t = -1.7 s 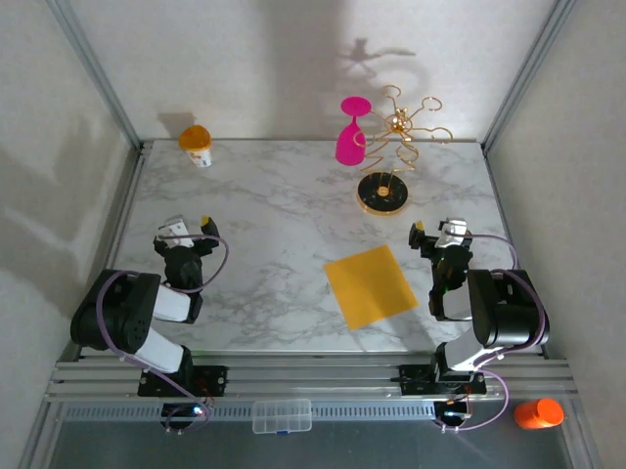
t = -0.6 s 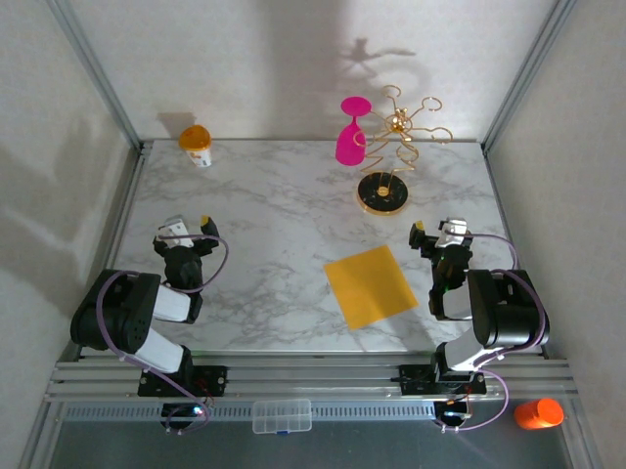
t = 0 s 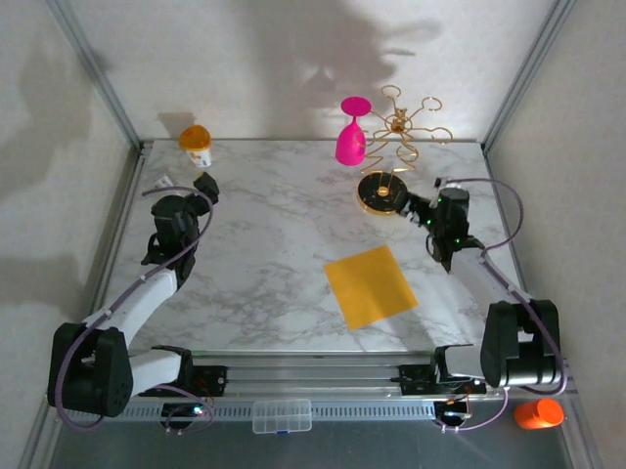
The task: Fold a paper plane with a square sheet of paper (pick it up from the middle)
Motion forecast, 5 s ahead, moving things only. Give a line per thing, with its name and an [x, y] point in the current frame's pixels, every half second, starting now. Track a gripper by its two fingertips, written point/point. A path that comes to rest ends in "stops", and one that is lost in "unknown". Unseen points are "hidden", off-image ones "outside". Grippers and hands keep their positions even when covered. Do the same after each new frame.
orange square paper sheet: [370, 286] [370, 286] [363, 279] [348, 264] [335, 261] [317, 266] [300, 272] stops
robot's left gripper: [172, 194]/[201, 176] [207, 211]/[233, 194] [210, 213]/[237, 197] [206, 220]/[233, 202] [221, 228]/[247, 210] [241, 230]/[267, 214] [249, 239]/[276, 223] [285, 261]/[318, 257] [293, 264]/[322, 265] [284, 259]/[317, 259] [283, 262]/[315, 263]
robot's right gripper: [403, 197]/[432, 207] [344, 262]/[364, 268] [318, 272]/[339, 277] [301, 236]/[320, 247] [338, 220]/[358, 229] [343, 240]/[365, 249] [312, 247]/[330, 261] [350, 222]/[377, 238] [363, 227]/[391, 242] stops

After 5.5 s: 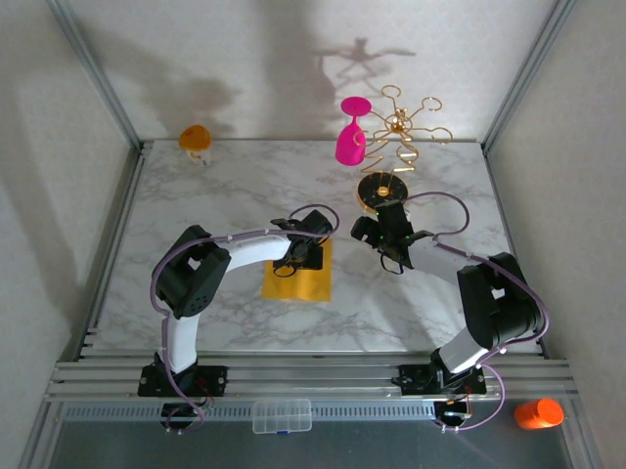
orange square paper sheet: [297, 268] [299, 262] [306, 257] [302, 260] [300, 261] [298, 260] stops
robot's left gripper: [286, 261]/[313, 262] [295, 251]/[305, 249] [298, 251]/[307, 247] [290, 256]/[297, 254] [290, 256]/[296, 255] [287, 254]/[297, 253] [275, 256]/[295, 251] [277, 260]/[289, 257] stops
robot's right gripper: [360, 230]/[387, 245] [359, 224]/[385, 240] [345, 223]/[365, 235] [334, 232]/[346, 237] [311, 249]/[311, 249] [307, 253]/[308, 253] [307, 252]/[308, 253] [307, 242]/[315, 246] [317, 235]/[326, 240] [317, 236]/[326, 241] [313, 240]/[321, 243]

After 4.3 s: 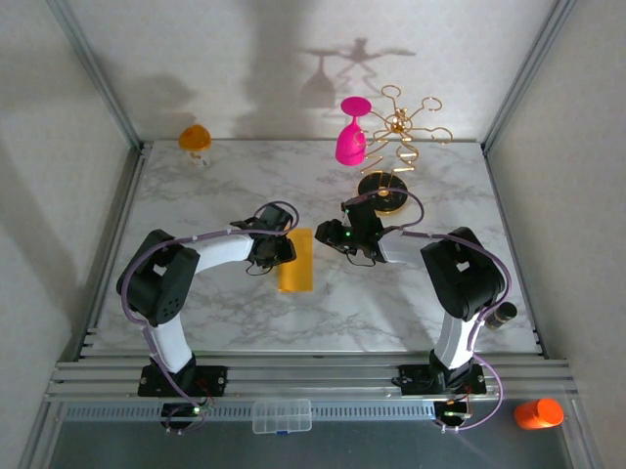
robot's left gripper: [276, 260]/[289, 256] [276, 260]/[290, 257] [277, 260]/[290, 257] [277, 260]/[290, 257] [276, 259]/[290, 256] [282, 232]/[293, 228] [296, 247]/[299, 245] [292, 252]/[295, 251] [285, 255]/[288, 253] [264, 253]/[267, 251] [283, 265]/[285, 264]
robot's right gripper: [318, 236]/[327, 241] [316, 237]/[324, 241] [308, 244]/[313, 247] [302, 254]/[304, 254] stops

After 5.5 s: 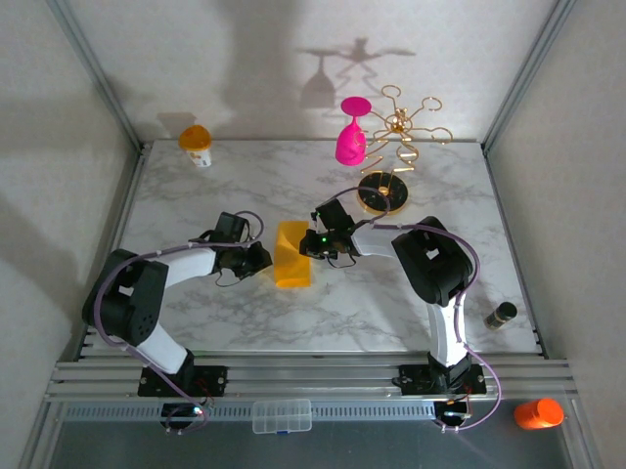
robot's left gripper: [268, 265]/[271, 264] [282, 275]/[284, 274] [277, 263]/[279, 262] [273, 269]/[275, 268] [286, 271]/[288, 269] [275, 285]/[277, 284] [277, 247]/[280, 246] [283, 247]/[286, 245] [272, 245]/[275, 243] [282, 232]/[284, 231] [279, 234]/[281, 233]

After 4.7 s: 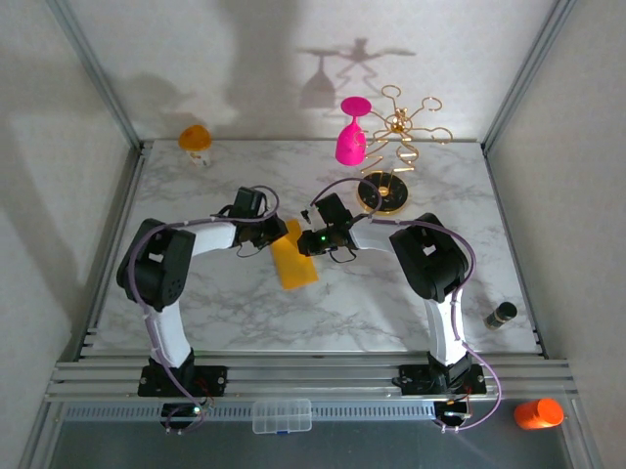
robot's left gripper: [284, 234]/[286, 232] [276, 231]/[278, 230] [259, 220]/[261, 218] [282, 254]/[285, 253] [287, 258]/[288, 257] [285, 268]/[285, 267] [288, 259]/[289, 259] [288, 266]/[289, 265] [279, 282]/[281, 281] [283, 269]/[285, 268] [286, 269]/[287, 268]
robot's right gripper: [302, 252]/[303, 252] [303, 252]/[304, 252] [304, 251]/[305, 251] [314, 255]/[315, 256] [297, 240]/[297, 240] [289, 244]/[289, 244] stops

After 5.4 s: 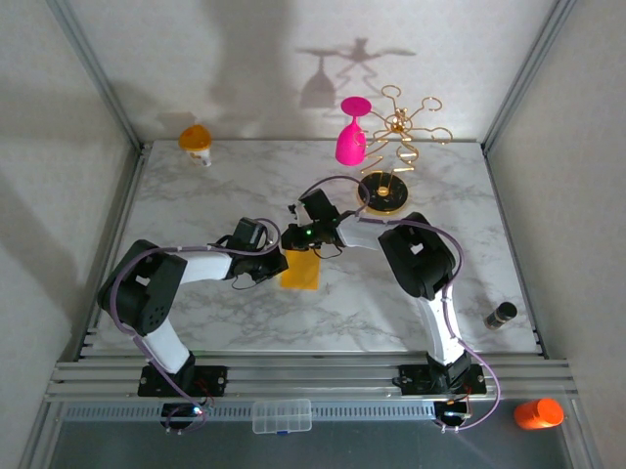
orange square paper sheet: [301, 259] [301, 259] [300, 259] [298, 261] [298, 259] [291, 250] [290, 248] [289, 247] stops
robot's left gripper: [286, 269]/[287, 268] [285, 270]/[286, 269] [282, 269]/[283, 269] [284, 257]/[289, 254] [300, 252]/[304, 250] [288, 236]/[293, 233] [281, 241]/[285, 237] [281, 246]/[284, 243] [276, 247]/[279, 244] stops
robot's right gripper: [282, 246]/[283, 246] [282, 243]/[283, 243] [290, 220]/[290, 220] [303, 218]/[307, 219] [318, 250]/[326, 253] [318, 249]/[327, 253] [309, 255]/[320, 261] [305, 259]/[316, 265] [298, 263]/[310, 268] stops

